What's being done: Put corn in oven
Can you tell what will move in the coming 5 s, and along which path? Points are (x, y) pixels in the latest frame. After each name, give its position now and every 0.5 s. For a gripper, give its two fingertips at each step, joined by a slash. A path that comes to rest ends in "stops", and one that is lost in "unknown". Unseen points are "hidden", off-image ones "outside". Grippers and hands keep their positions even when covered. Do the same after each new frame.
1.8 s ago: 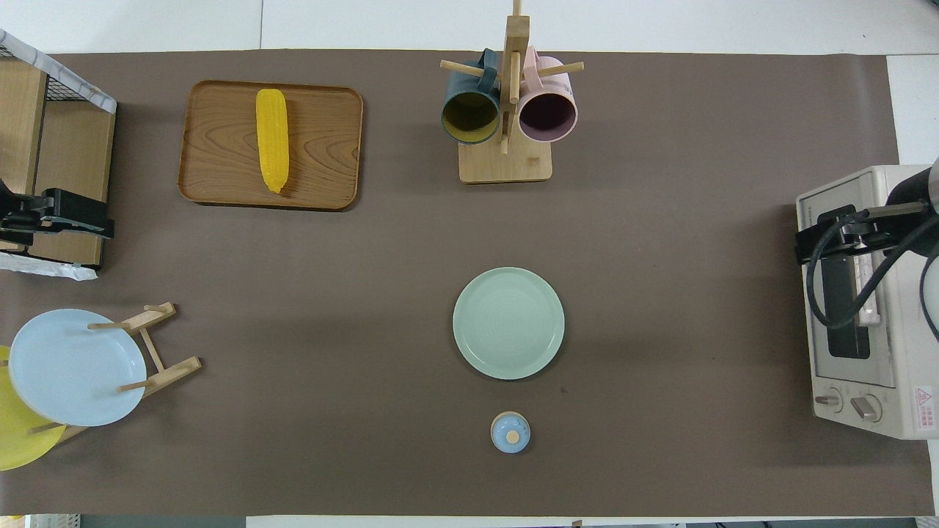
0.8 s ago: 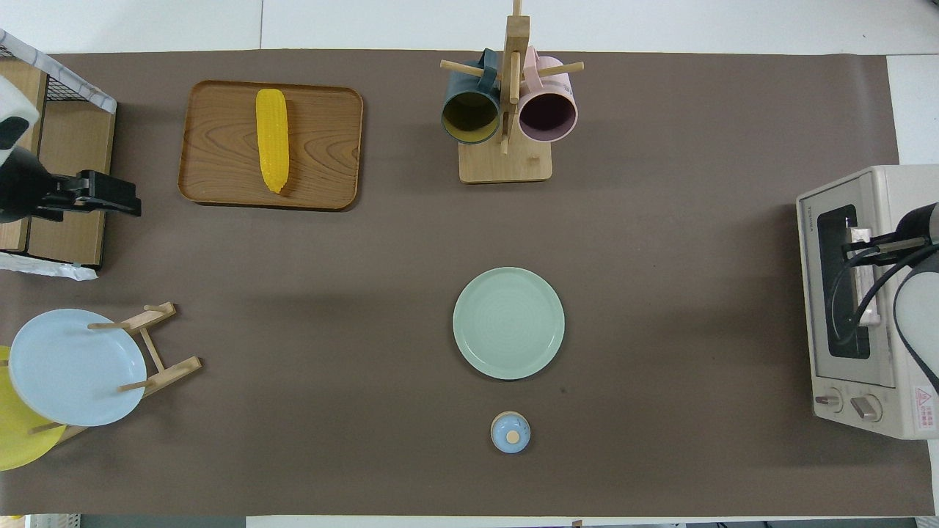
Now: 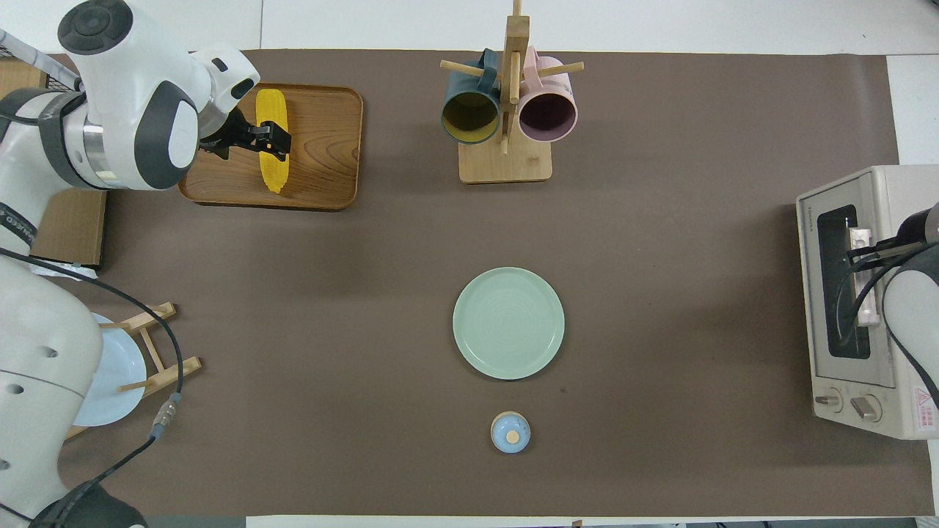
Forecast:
yellow corn cob: (273, 139) (273, 139) (273, 139) (273, 139) (282, 150) (390, 235) (487, 314) (508, 333) (507, 327) stops
toaster oven door with glass window: (845, 279) (834, 279) (800, 283) (769, 286) (762, 287) stops
robot's left gripper: (283, 155)/(230, 154) (289, 144)/(238, 143) (300, 142)/(252, 142) (291, 141)/(266, 141) (296, 140)/(269, 143) (413, 237)/(383, 240) (511, 313)/(483, 314) (526, 329)/(499, 329) (530, 323)/(488, 323) (467, 262)/(411, 270) (290, 202)/(228, 214)
robot's right gripper: (861, 262)/(861, 262) (832, 263)/(832, 263) (774, 266)/(773, 266) (714, 270)/(713, 270) (700, 274)/(700, 274) (674, 279)/(674, 279) (671, 269)/(670, 269) (676, 262)/(655, 264) (696, 255)/(642, 262) (663, 259)/(607, 266) (526, 303)/(464, 308)

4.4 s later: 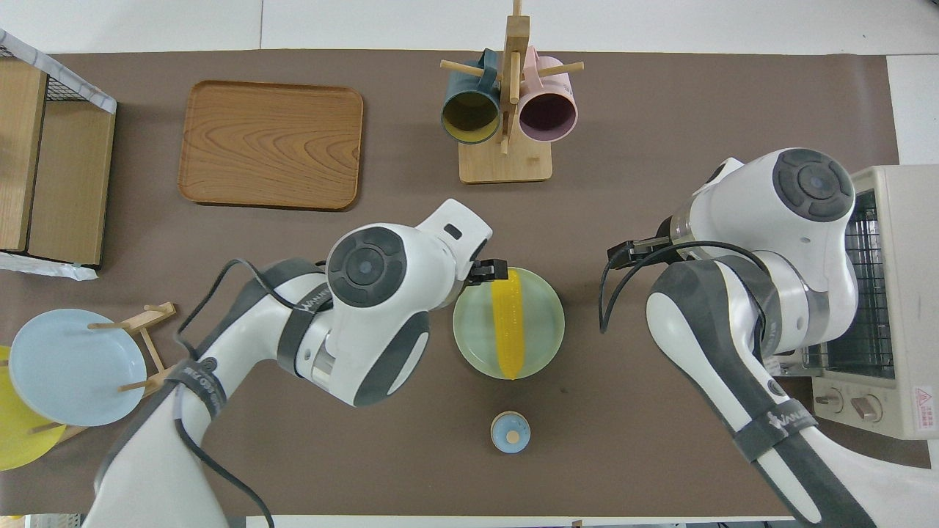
yellow corn cob: (508, 323) (508, 323) (508, 323) (508, 323) (520, 315) (567, 287) (683, 259) (785, 268) hidden hidden hidden
light green plate: (508, 323) (508, 323) (508, 323) (508, 323) (519, 315) (563, 288) (676, 261) (770, 273) hidden (851, 274) hidden
robot's left gripper: (492, 276)/(438, 282) (326, 210)/(265, 221) (171, 211)/(103, 217) (137, 253)/(63, 258) (141, 234)/(68, 240) (146, 228)/(74, 233) stops
robot's right gripper: (673, 257)/(619, 264) (550, 294)/(488, 299) (461, 330)/(413, 335) (461, 329)/(440, 331) (462, 333)/(460, 333) (491, 314)/(489, 314) (620, 266)/(618, 266) (735, 273)/(733, 273) (785, 285)/(783, 285) (810, 290)/(787, 295) (754, 291)/(743, 293)

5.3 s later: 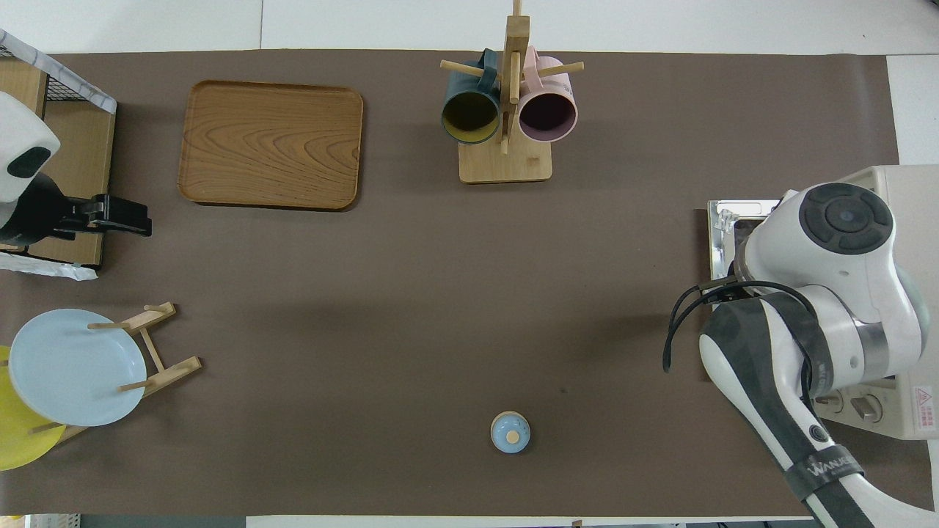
light green plate: hidden (839, 279) (839, 279) (839, 279) (839, 279) hidden (874, 279) stops
toaster oven door with glass window: (761, 287) (761, 287) (761, 287) (761, 287) (769, 286) (797, 282) (839, 279) stops
robot's right gripper: (730, 298)/(730, 298) (707, 310)/(706, 310) (696, 321)/(696, 321) (703, 332)/(703, 332) (711, 332)/(711, 332) (770, 311)/(769, 311) (878, 310)/(877, 310) (883, 295)/(882, 295) (848, 265)/(847, 265) (852, 266)/(842, 267) (882, 257)/(811, 269)

